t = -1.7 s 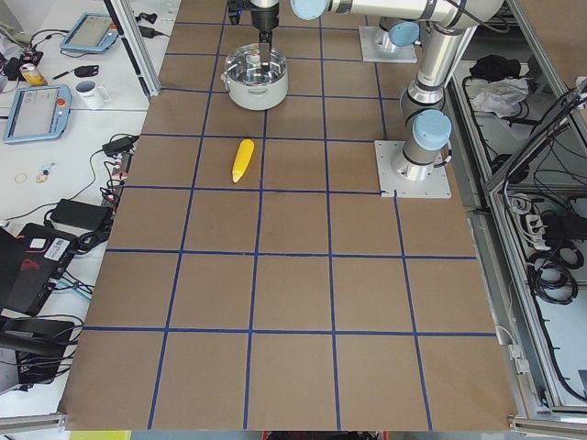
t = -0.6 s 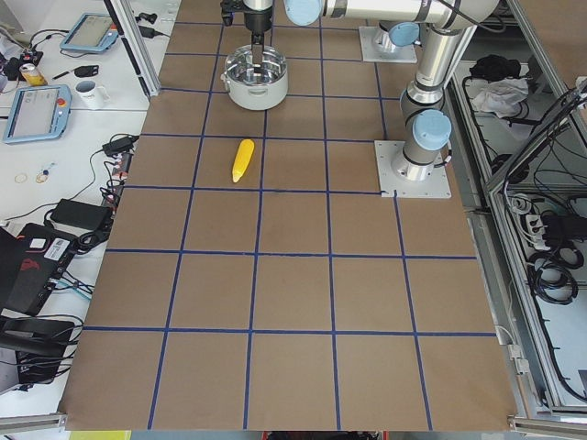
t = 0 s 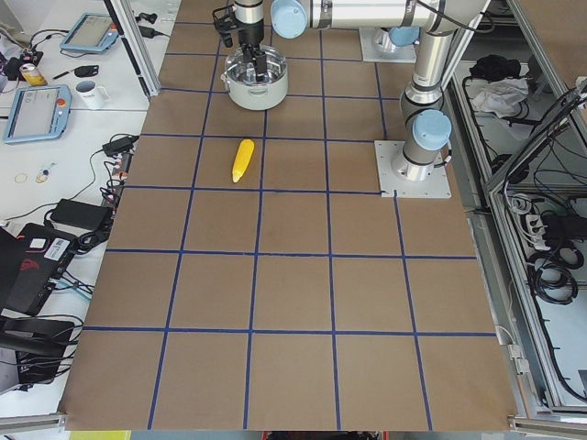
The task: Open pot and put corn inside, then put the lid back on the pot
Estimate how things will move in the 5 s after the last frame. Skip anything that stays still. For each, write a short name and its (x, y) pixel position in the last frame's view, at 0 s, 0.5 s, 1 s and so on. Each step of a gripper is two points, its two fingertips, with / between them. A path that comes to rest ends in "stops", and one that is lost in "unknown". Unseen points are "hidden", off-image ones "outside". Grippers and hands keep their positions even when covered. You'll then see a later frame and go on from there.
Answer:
yellow corn cob: (243, 159) (243, 159) (243, 159) (243, 159) (243, 159) (243, 159) (243, 159) (242, 157) (241, 154) (240, 151) (242, 121)
robot's left gripper: (260, 80)/(248, 63) (257, 94)/(241, 81) (251, 120)/(230, 112) (243, 141)/(221, 137) (244, 148)/(220, 148) (249, 151)/(226, 153) (254, 154)/(232, 157) (256, 156)/(234, 159) (253, 158)/(238, 159) (247, 152)/(236, 153) (252, 128)/(241, 129)
robot's right gripper: outside outside outside outside (259, 2)/outside (246, 51)/(250, 39) (248, 61)/(251, 48) (250, 62)/(253, 50) (250, 60)/(251, 52) (249, 58)/(250, 51) (251, 35)/(252, 28)

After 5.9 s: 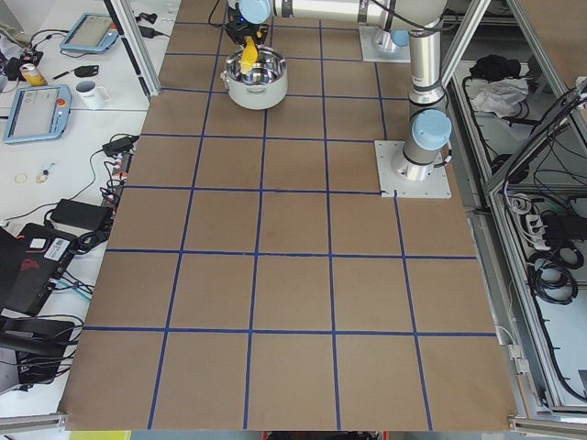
yellow corn cob: (249, 53) (249, 56) (248, 59) (248, 62) (251, 64) (253, 66) (254, 69) (255, 72) stops
robot's left gripper: (256, 51)/(246, 51) (253, 54)/(244, 55) (254, 58)/(246, 59) (252, 58)/(244, 59) (255, 59)/(247, 60) (258, 63)/(249, 64) (262, 58)/(241, 59) (265, 50)/(244, 43) (255, 63)/(236, 49) (263, 67)/(253, 50) (261, 59)/(261, 41)
robot's right gripper: outside outside outside outside outside outside outside outside outside (256, 21)/(257, 14) (252, 43)/(253, 36)

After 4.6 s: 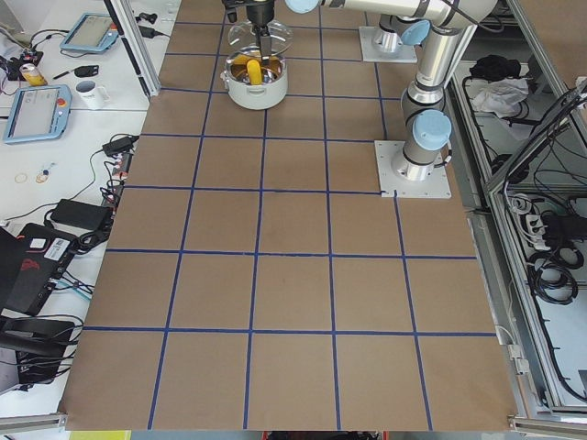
glass pot lid: (260, 38) (256, 50) (255, 56) (255, 59) (255, 61) stops
robot's right gripper: (255, 27)/(256, 20) (251, 46)/(252, 39) (248, 54)/(249, 46) (249, 57)/(250, 49) (249, 57)/(250, 50) stops

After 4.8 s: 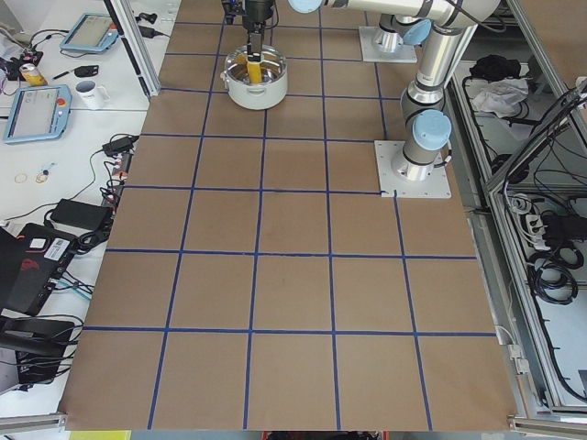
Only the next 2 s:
robot's right gripper: (250, 61)/(251, 54) (250, 63)/(251, 53) (249, 59)/(250, 45) (259, 23)/(262, 10) outside

